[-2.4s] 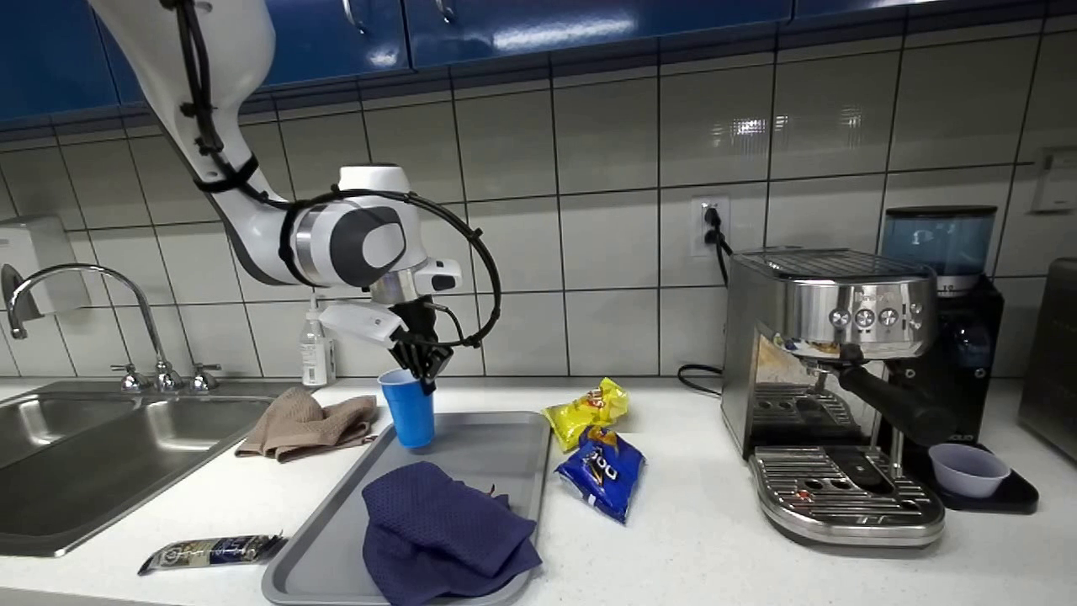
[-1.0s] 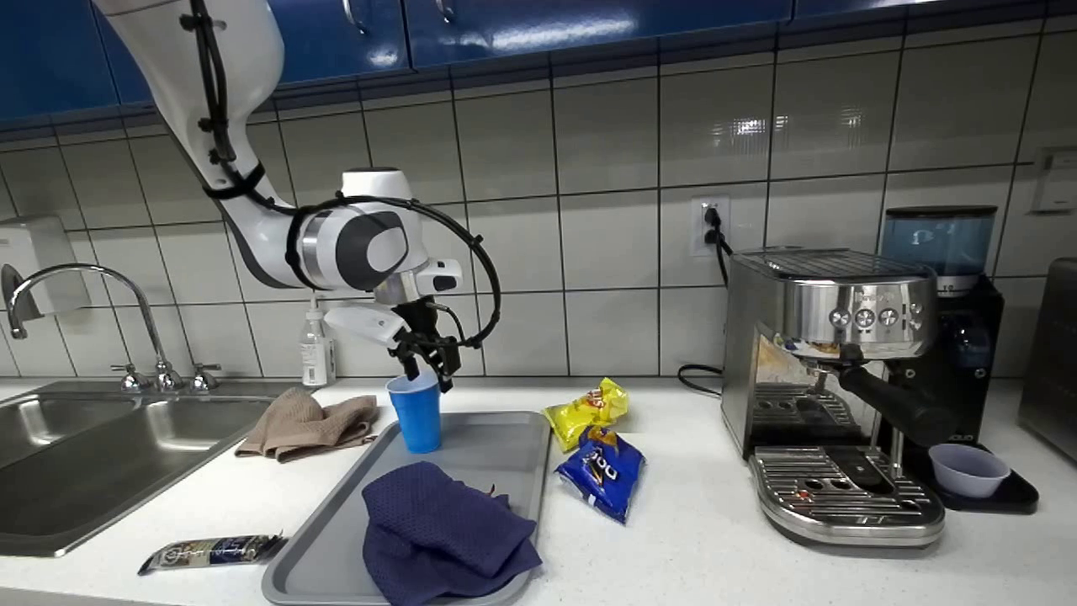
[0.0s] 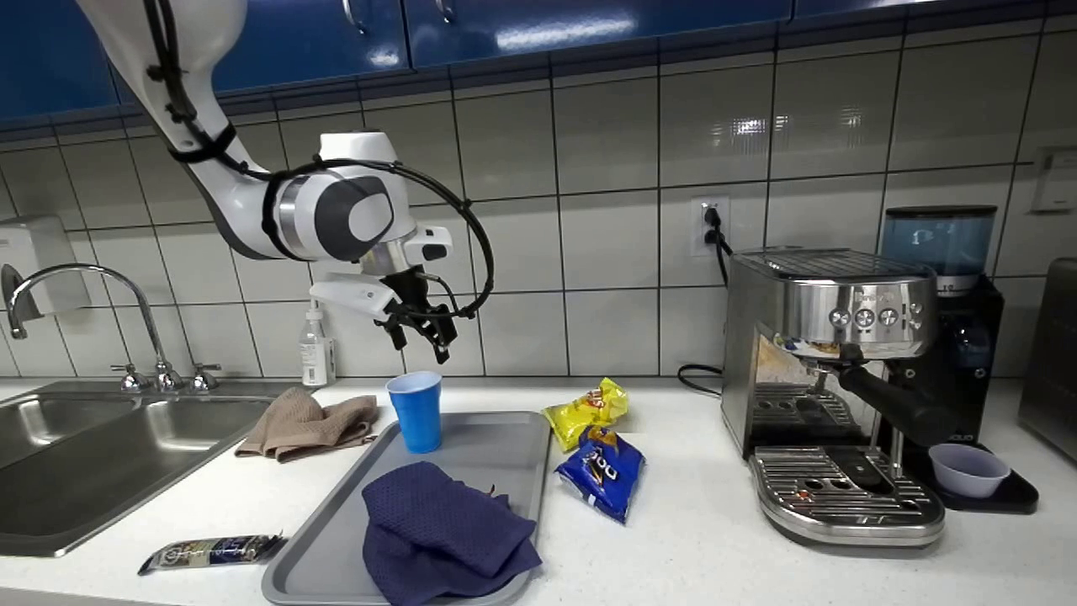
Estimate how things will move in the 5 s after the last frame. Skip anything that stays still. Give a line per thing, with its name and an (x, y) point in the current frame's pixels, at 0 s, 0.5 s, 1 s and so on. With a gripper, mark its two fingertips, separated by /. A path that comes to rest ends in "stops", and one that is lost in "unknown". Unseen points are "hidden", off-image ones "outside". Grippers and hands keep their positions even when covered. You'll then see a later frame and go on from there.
gripper: (443, 360)/(402, 350) (401, 360)/(353, 353) (370, 368)/(315, 363) (366, 369)/(310, 366) (352, 375)/(290, 381) (330, 396)/(261, 412) (313, 416)/(242, 441) (298, 428)/(226, 461) (285, 437)/(216, 475) (278, 464)/(211, 507) (275, 485)/(210, 533)

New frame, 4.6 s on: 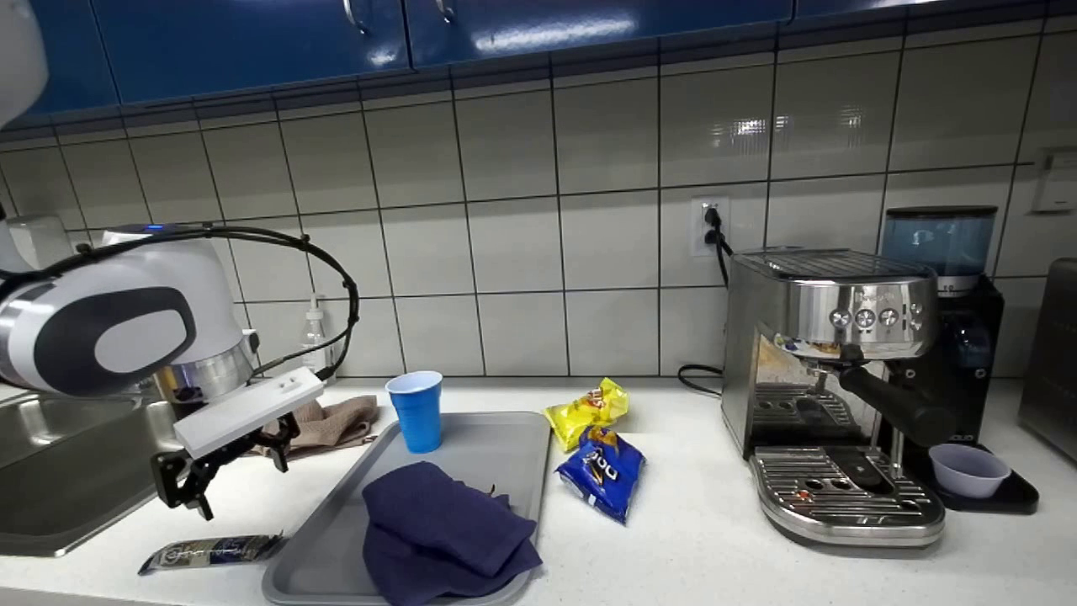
dark wrapped snack bar: (212, 552) (212, 552) (212, 552) (214, 550) (225, 544) (241, 528) (250, 502) (273, 476) (305, 483) (322, 490) (339, 483)
gripper: (278, 470)/(211, 514) (274, 488)/(209, 537) (272, 500)/(206, 552) (271, 507)/(206, 559) (262, 522)/(222, 554) (254, 528)/(233, 544) (254, 494)/(235, 509) (287, 474)/(267, 487) (321, 487)/(300, 496) (327, 495)/(306, 503) (350, 484)/(330, 490)

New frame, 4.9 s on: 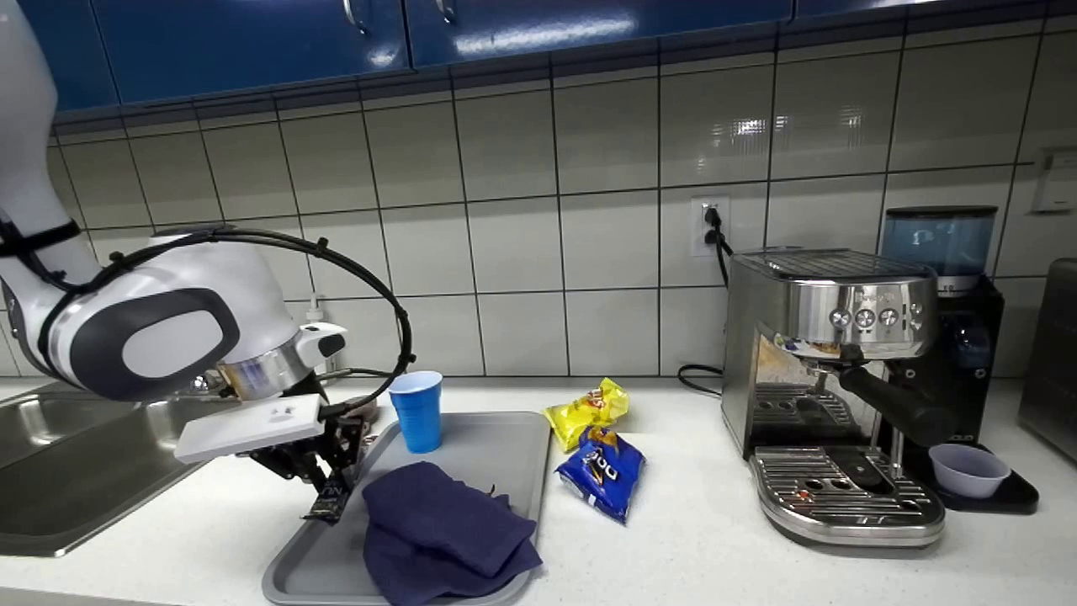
dark wrapped snack bar: (338, 485) (341, 472) (344, 475) (346, 478) (349, 482) (350, 485) (352, 489) (354, 493) (354, 498) stops
gripper: (348, 486)/(328, 492) (349, 476)/(330, 481) (341, 473)/(321, 477) (345, 478)/(325, 481) (360, 487)/(341, 491) (363, 489)/(344, 492) (364, 487)/(346, 490) (364, 492)/(346, 496) (374, 486)/(335, 493) (390, 436)/(333, 445) (408, 393)/(353, 398)

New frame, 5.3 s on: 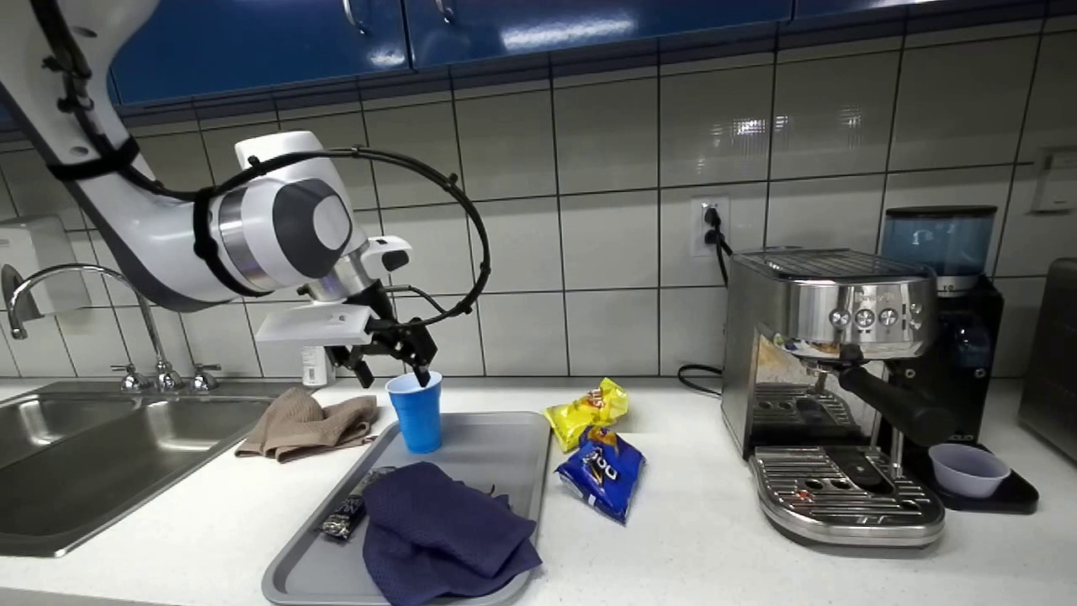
gripper: (423, 382)/(369, 386) (461, 382)/(409, 382) (507, 395)/(455, 390) (529, 408)/(477, 402) (530, 407)/(477, 402) (530, 410)/(477, 405) (555, 417)/(504, 410) (596, 427)/(548, 420) (625, 438)/(577, 432) (628, 447)/(579, 441) (631, 458)/(582, 452)

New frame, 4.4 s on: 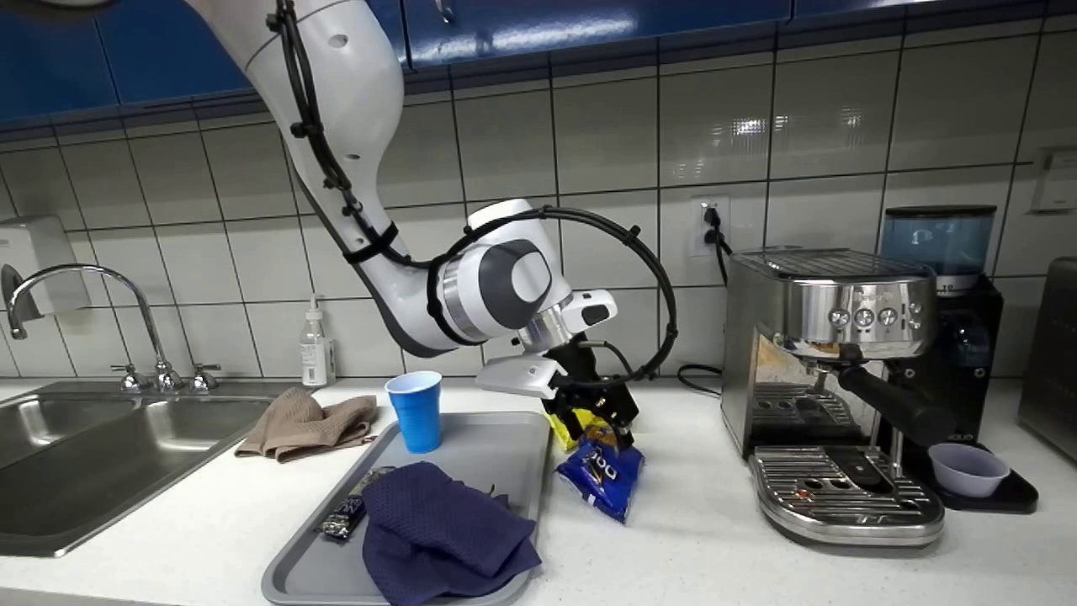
blue chip bag: (602, 473) (604, 474) (605, 474) (607, 475) (611, 475) (615, 476) (619, 477) (623, 480) (628, 482) (631, 483) (625, 464)
gripper: (628, 445)/(579, 439) (630, 454)/(581, 448) (633, 469)/(583, 463) (638, 465)/(588, 460) (645, 457)/(595, 452) (650, 455)/(600, 450) (653, 458)/(602, 453) (652, 463)/(601, 458) (639, 469)/(617, 467) (628, 470)/(628, 470) (626, 452)/(625, 452)

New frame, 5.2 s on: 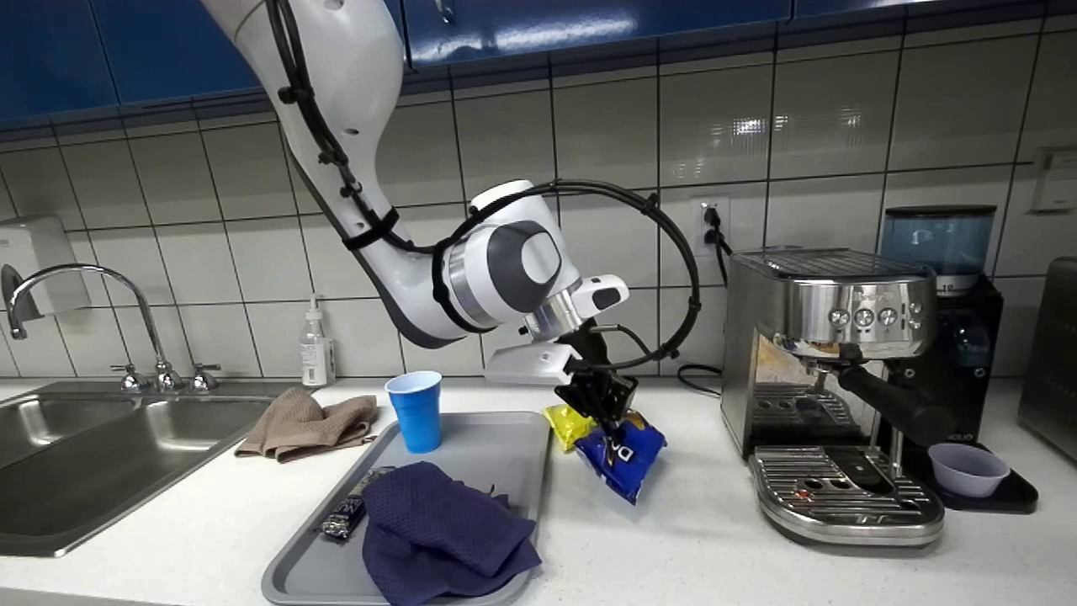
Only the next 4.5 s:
blue chip bag: (621, 453) (586, 432) (539, 421) (502, 423) (488, 431) (488, 437) (489, 447) stops
gripper: (620, 441)/(619, 441) (587, 421)/(586, 421) (537, 409)/(536, 409) (501, 411)/(501, 411) (487, 417)/(486, 417) (487, 425)/(486, 425) (496, 426)/(484, 426) (522, 418)/(482, 416) (522, 417)/(467, 414) (505, 425)/(443, 425)

